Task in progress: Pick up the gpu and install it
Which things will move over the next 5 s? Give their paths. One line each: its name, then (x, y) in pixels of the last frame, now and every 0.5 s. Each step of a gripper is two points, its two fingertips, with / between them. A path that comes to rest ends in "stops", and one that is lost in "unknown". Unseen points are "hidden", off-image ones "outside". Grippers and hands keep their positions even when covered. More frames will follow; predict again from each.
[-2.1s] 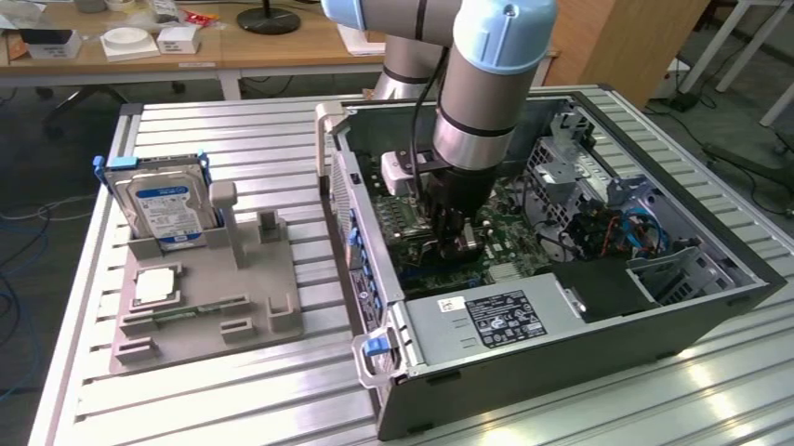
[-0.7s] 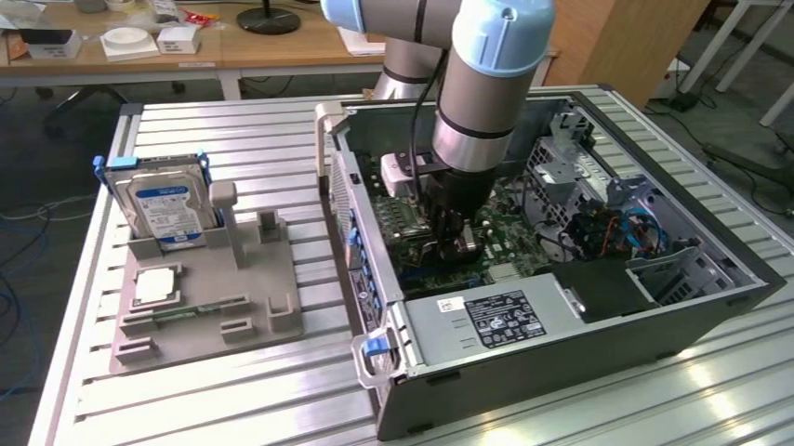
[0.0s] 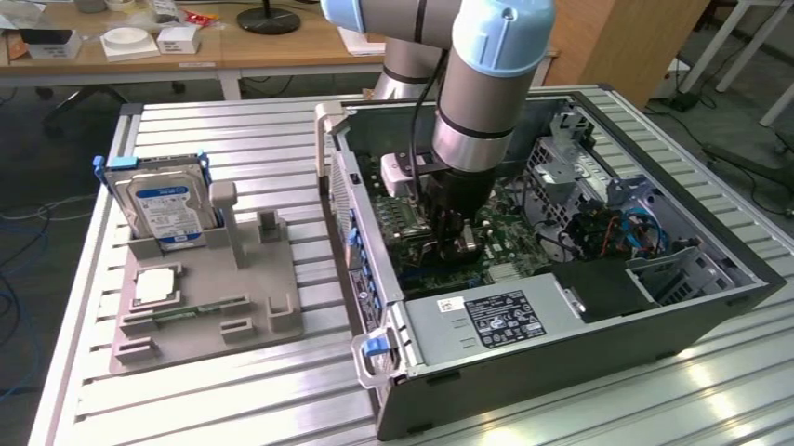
gripper: (434, 250)/(438, 260) (434, 250)/(438, 260) (435, 243)/(441, 257) (437, 234)/(443, 248) (439, 228)/(445, 242) (440, 230)/(444, 239) (442, 234)/(442, 234) (442, 234)/(442, 234) (442, 234)/(442, 234) (441, 233)/(441, 234) (433, 235)/(433, 235)

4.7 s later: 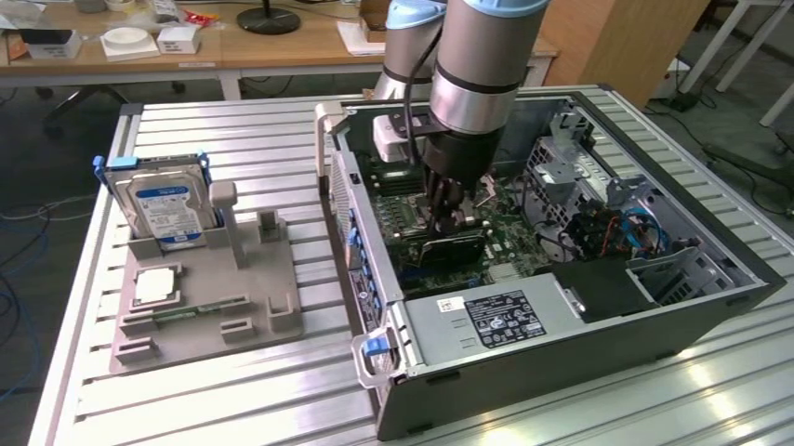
gripper: (435, 234)/(435, 234) (429, 235)/(429, 235) (418, 236)/(418, 237) (407, 236)/(407, 236) (401, 231)/(401, 231) (394, 227)/(394, 227) (385, 225)/(385, 225) stops

